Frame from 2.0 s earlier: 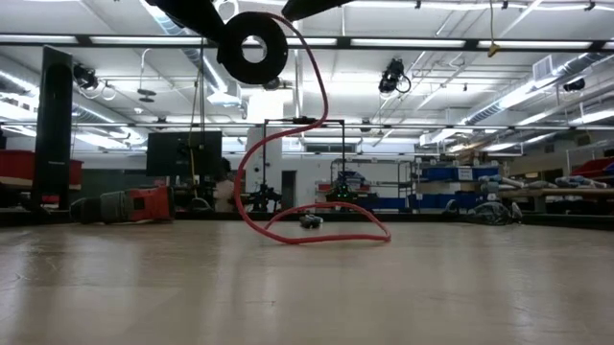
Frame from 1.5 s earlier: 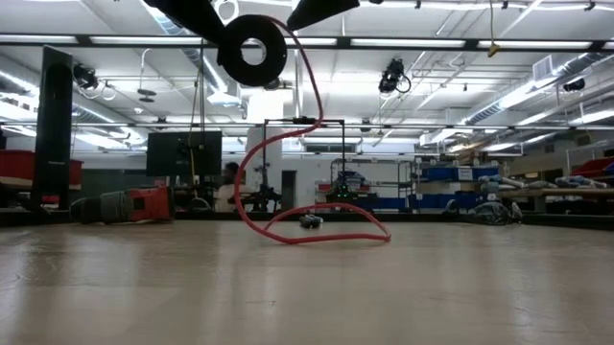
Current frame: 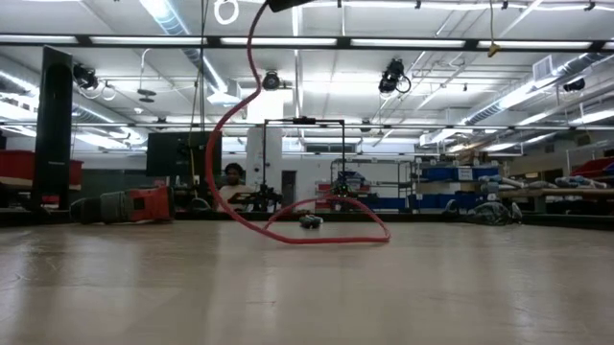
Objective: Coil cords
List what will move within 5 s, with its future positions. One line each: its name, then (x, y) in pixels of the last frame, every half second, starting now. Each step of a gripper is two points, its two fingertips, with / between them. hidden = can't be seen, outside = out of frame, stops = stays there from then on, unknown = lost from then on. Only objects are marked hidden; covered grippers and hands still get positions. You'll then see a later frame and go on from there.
red cord: (269, 169) (288, 163) (302, 156) (299, 154) (290, 157) (286, 158) (283, 158) (281, 158) (281, 158) (273, 159) (272, 159)
right gripper: (269, 3)/(273, 11) (282, 11)/(287, 19) outside outside outside outside outside outside outside outside outside

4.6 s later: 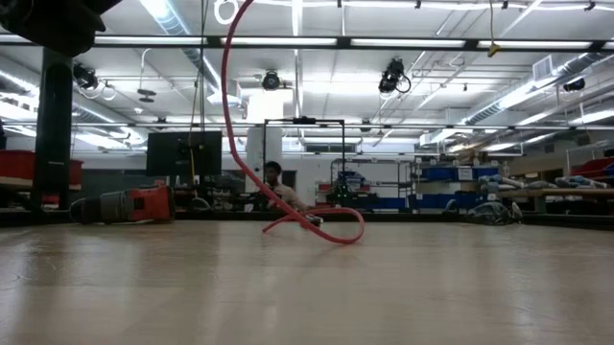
red cord: (272, 159) (273, 159) (274, 159) (274, 158) (273, 155) (276, 155) (278, 155) (278, 155) (281, 155) stops

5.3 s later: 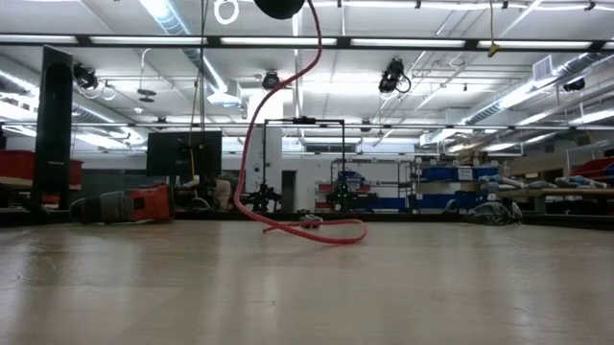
red cord: (286, 156) (288, 156) (290, 155) (267, 156) (212, 151) (186, 144) (192, 144) stops

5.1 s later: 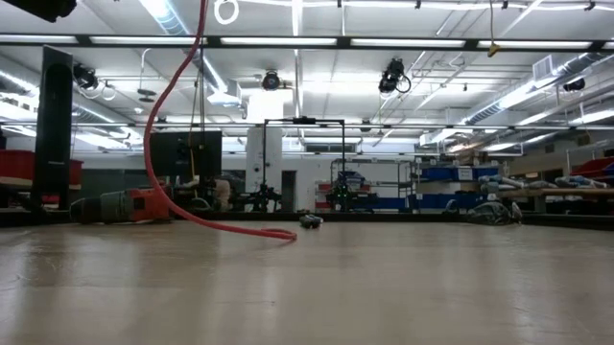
red cord: (190, 148) (202, 152) (214, 157) (219, 159) (223, 160) (224, 160) (223, 160) (217, 159) (208, 156) (202, 151) (208, 147)

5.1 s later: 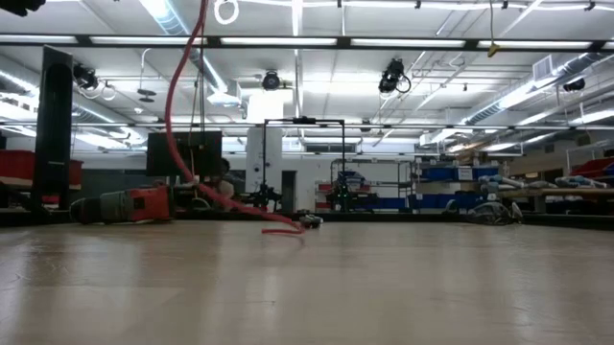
red cord: (209, 146) (207, 146) (205, 146) (204, 146) (199, 151) (194, 156) (210, 157) (215, 157) stops

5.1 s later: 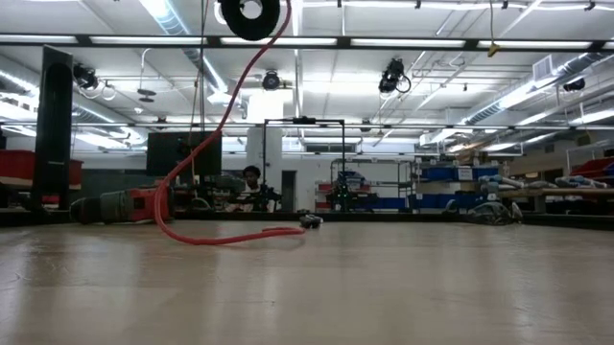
red cord: (218, 158) (208, 157) (209, 151) (210, 145) (207, 144) (205, 144) (202, 144) (201, 145) (198, 146) (206, 146) (211, 147)

